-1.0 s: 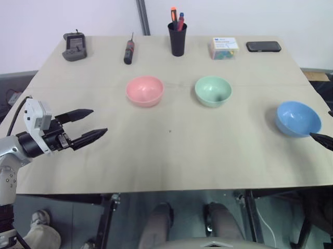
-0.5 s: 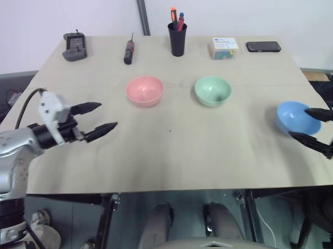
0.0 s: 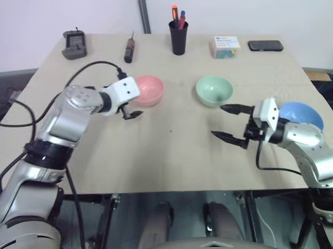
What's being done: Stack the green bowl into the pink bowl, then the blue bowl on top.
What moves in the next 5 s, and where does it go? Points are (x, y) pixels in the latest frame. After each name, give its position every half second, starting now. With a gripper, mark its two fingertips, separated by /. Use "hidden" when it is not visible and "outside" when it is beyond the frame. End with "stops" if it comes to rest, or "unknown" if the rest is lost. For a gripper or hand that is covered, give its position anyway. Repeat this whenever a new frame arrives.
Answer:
pink bowl: (145, 91) (144, 90) (166, 117) (169, 124) (169, 124) (169, 124) (170, 124) (172, 124) (171, 124) (169, 124) (166, 126)
green bowl: (213, 91) (213, 91) (213, 91) (212, 91) (210, 89) (209, 84) (192, 92) (174, 119) (172, 120) (169, 121) (165, 122)
blue bowl: (298, 119) (298, 119) (298, 119) (298, 119) (298, 119) (298, 119) (298, 119) (298, 119) (297, 117) (267, 106) (196, 106)
left gripper: (144, 112)/(137, 95) (155, 106)/(151, 102) (169, 137)/(167, 129) (173, 146)/(174, 123) (163, 133)/(151, 110) (146, 134)/(130, 114) (139, 132)/(122, 115) (140, 133)/(125, 114) (162, 137)/(152, 112) (163, 142)/(154, 116) (148, 148)/(135, 126)
right gripper: (211, 131)/(220, 107) (206, 133)/(216, 109) (208, 130)/(220, 108) (209, 120)/(220, 100) (205, 111)/(212, 93) (200, 104)/(203, 98) (191, 106)/(196, 93) (188, 118)/(197, 92) (255, 122)/(261, 110) (251, 116)/(256, 111) (188, 119)/(194, 107)

